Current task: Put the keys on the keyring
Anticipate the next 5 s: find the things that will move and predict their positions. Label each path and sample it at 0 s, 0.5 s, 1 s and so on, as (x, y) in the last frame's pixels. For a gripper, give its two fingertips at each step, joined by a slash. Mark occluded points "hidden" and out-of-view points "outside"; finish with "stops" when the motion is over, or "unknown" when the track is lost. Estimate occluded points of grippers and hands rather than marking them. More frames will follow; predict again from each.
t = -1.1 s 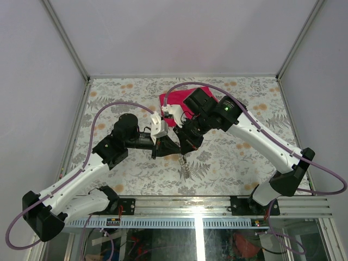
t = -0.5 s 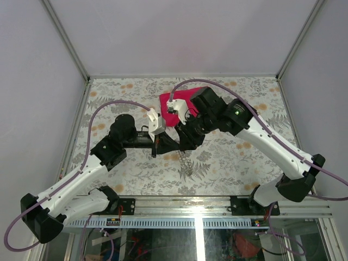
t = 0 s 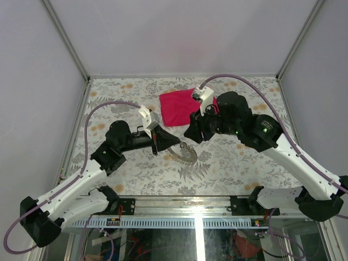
large metal keyring with clips: (182, 153) (183, 153) (183, 150) (184, 148) (184, 145) (185, 141) (184, 140) (193, 140) (212, 144) (231, 147) (243, 143)
robot's left gripper: (181, 141)/(181, 141) (182, 139)/(182, 139) (185, 138)/(185, 138) (186, 138)/(186, 138) (185, 131)/(185, 131) (184, 128)/(184, 128) (183, 126)/(183, 126) (177, 118)/(181, 123) (155, 108)/(167, 112) (146, 111)/(161, 112) (146, 111)/(162, 112)
robot's right gripper: (185, 134)/(191, 128) (191, 135)/(196, 130) (193, 149)/(197, 140) (184, 156)/(187, 146) (189, 147)/(196, 138) (186, 147)/(191, 140) (186, 143)/(187, 141) (195, 143)/(196, 142) (209, 144)/(211, 143) (227, 145)/(228, 144) (248, 138)/(249, 137)

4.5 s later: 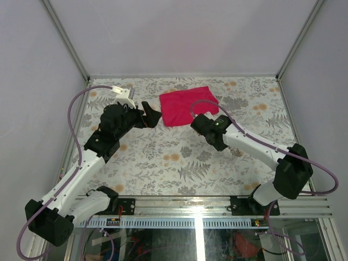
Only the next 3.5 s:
large metal keyring with clips: (232, 146) (244, 143) (255, 140) (259, 141) hidden hidden hidden hidden
robot's left gripper: (145, 111)/(161, 113) (147, 111)/(163, 112) (149, 112)/(165, 114) (151, 112)/(167, 111) (139, 116)/(156, 115) (133, 118)/(151, 117) stops
robot's right gripper: (228, 145)/(229, 144) (250, 138)/(252, 137) (243, 140)/(256, 135) (229, 114)/(249, 113) (228, 129)/(246, 128) (227, 128)/(246, 127) (228, 128)/(247, 128) (225, 124)/(243, 123)

